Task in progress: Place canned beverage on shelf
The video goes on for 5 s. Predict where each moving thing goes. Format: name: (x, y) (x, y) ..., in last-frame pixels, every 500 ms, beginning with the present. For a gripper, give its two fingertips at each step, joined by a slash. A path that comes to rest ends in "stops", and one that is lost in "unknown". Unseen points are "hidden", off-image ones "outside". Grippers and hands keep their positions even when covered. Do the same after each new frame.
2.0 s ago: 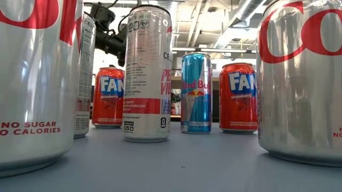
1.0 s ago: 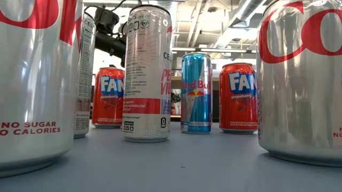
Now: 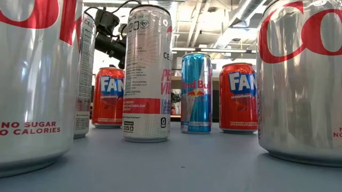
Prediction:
robot's left gripper: (149, 64)/(149, 64) (149, 64)/(149, 64) (149, 63)/(149, 63) (152, 65)/(152, 65) (144, 21)/(144, 21) outside outside outside outside outside outside
robot's right gripper: outside outside outside outside (228, 19)/(229, 23) (199, 51)/(202, 55) (196, 54)/(199, 59) (190, 69)/(193, 72) (191, 72)/(194, 74) (187, 54)/(191, 58) (181, 14)/(184, 19)

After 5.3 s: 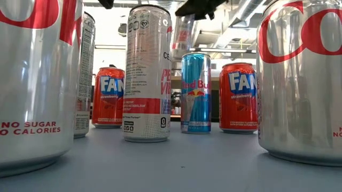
white Celsius can: (183, 35) (177, 45) (171, 54) (167, 60) (167, 61) (167, 62) (166, 62) hidden hidden hidden hidden
robot's right gripper: (177, 15)/(181, 20) (167, 38)/(171, 40) (163, 44)/(167, 47) (163, 44)/(167, 48) (163, 44)/(167, 47) (163, 45)/(167, 48) (163, 44)/(166, 48) (160, 47)/(164, 50) (159, 47)/(163, 50) (158, 46)/(163, 49) (163, 29)/(168, 33)

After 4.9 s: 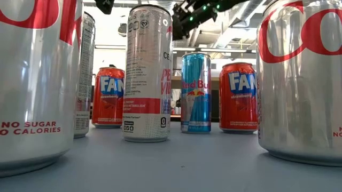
robot's right gripper: (161, 35)/(166, 38) outside/(201, 1) (192, 21)/(195, 27) (178, 50)/(180, 51) (170, 58)/(170, 58) (165, 61)/(165, 61) (168, 62)/(168, 62) (168, 62)/(168, 62) (195, 37)/(195, 38) outside/(228, 12) (239, 46)/(234, 53)

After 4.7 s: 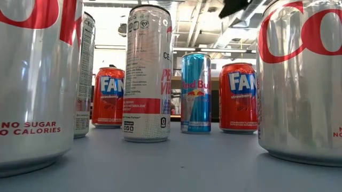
robot's right gripper: (223, 8)/(218, 19) (241, 50)/(233, 59) (240, 71)/(230, 76) (238, 72)/(225, 77) (241, 74)/(225, 78) (225, 61)/(219, 68) outside/(237, 3) outside/(254, 19) outside/(269, 28) outside/(268, 32) outside/(264, 33)

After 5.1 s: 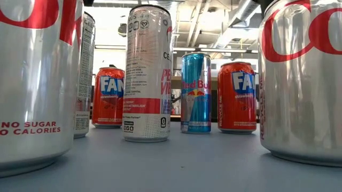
silver Diet Coke can: (312, 78) (312, 78) (311, 78) (302, 77) (262, 71) (235, 23) (206, 21) (198, 38) (196, 57) (195, 64) (195, 64)
robot's right gripper: outside/(264, 32) outside/(256, 25) (340, 14)/(250, 44) (340, 30)/(260, 56) (278, 33)/(246, 58) outside/(229, 5) (205, 2)/(200, 11) (194, 31)/(193, 33) (193, 51)/(192, 51) (197, 54)/(194, 54) (194, 53)/(191, 53)

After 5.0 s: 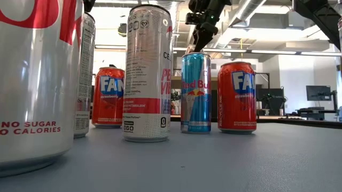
silver Diet Coke can: (195, 64) (195, 64) (193, 67) (192, 68) stops
robot's right gripper: (194, 53)/(191, 53) (195, 53)/(193, 54) (192, 57)/(191, 58) (194, 58)/(194, 59) (196, 58)/(195, 59) (206, 59)/(206, 59) (210, 51)/(210, 52) (196, 59)/(196, 59) (199, 64)/(199, 64) (197, 63)/(197, 63) (197, 61)/(197, 61)

